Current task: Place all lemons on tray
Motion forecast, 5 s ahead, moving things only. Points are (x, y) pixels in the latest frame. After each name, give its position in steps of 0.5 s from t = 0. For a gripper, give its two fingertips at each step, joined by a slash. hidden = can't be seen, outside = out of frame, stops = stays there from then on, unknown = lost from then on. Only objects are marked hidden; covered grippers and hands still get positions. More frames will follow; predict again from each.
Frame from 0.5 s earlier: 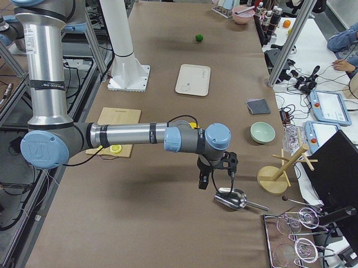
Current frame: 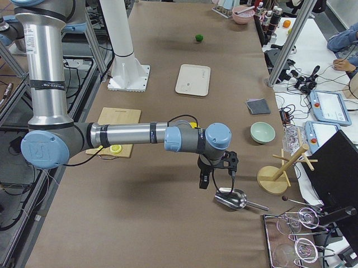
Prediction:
yellow lemon: (191, 128) (191, 128) (191, 128) (191, 128) (191, 128) (191, 128) (191, 128) (191, 128) (191, 128) (195, 120) (200, 107)
right gripper: (202, 189)/(204, 186) (206, 172)/(207, 169) (208, 156)/(210, 154) (207, 146)/(208, 144) (205, 136)/(206, 134) (203, 131)/(204, 128) (201, 132)/(201, 129) (199, 134)/(198, 129) (197, 134)/(195, 129) (198, 126)/(197, 120) (204, 112)/(203, 107)
left gripper: outside outside outside outside outside (206, 22)/(208, 21) (204, 30)/(205, 28) (201, 38)/(202, 35) (199, 41)/(200, 37) stops

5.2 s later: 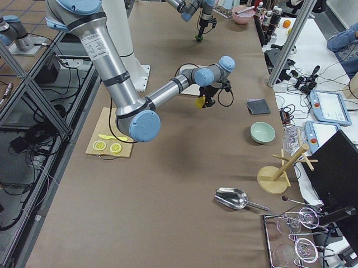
yellow lemon: (202, 102) (200, 97) (198, 92) (196, 88) stops
green lime: (199, 38) (201, 42) (202, 47) (204, 51) hidden hidden hidden (195, 72) stops
right gripper: (206, 108)/(205, 103) (204, 102)/(203, 97) (202, 97)/(201, 92) (201, 91)/(199, 87) (210, 93)/(209, 89) (220, 95)/(219, 92) (219, 107)/(219, 105) (218, 126)/(218, 123) (219, 148)/(219, 145) (220, 170)/(220, 167) (217, 178)/(218, 174)
left gripper: (199, 41)/(200, 37) (200, 45)/(201, 42) (202, 49)/(203, 46) (204, 54)/(205, 50) (200, 61)/(201, 58) (196, 69)/(197, 66) (195, 69)/(196, 66) (202, 59)/(203, 56) (211, 38)/(212, 36) (211, 15)/(213, 13) outside

